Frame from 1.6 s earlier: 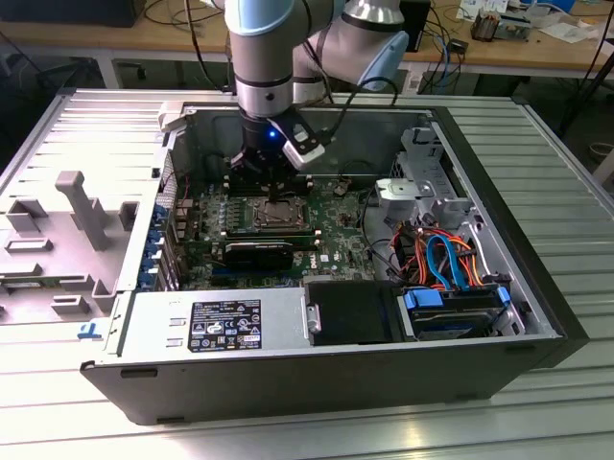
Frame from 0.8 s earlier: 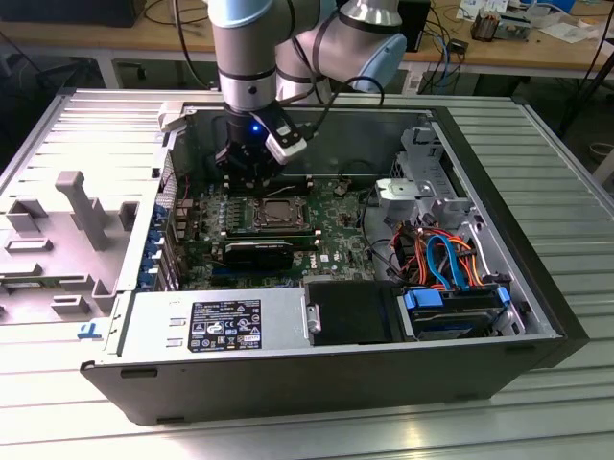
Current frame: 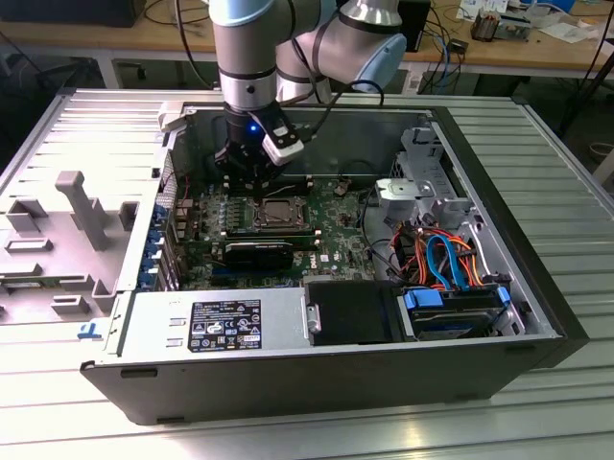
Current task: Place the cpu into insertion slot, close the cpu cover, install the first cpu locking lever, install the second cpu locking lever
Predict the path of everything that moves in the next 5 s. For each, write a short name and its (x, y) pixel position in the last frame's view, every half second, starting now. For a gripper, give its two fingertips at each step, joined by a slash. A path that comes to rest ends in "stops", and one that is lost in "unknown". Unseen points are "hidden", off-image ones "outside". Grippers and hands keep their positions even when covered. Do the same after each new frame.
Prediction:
gripper: (258, 197)/(258, 197) (259, 198)/(258, 198) (260, 199)/(260, 199) (264, 199)/(264, 199) (267, 199)/(267, 199) (271, 199)/(270, 199) (274, 198)/(273, 198) (273, 198)/(273, 198) (273, 203)/(273, 203) stops

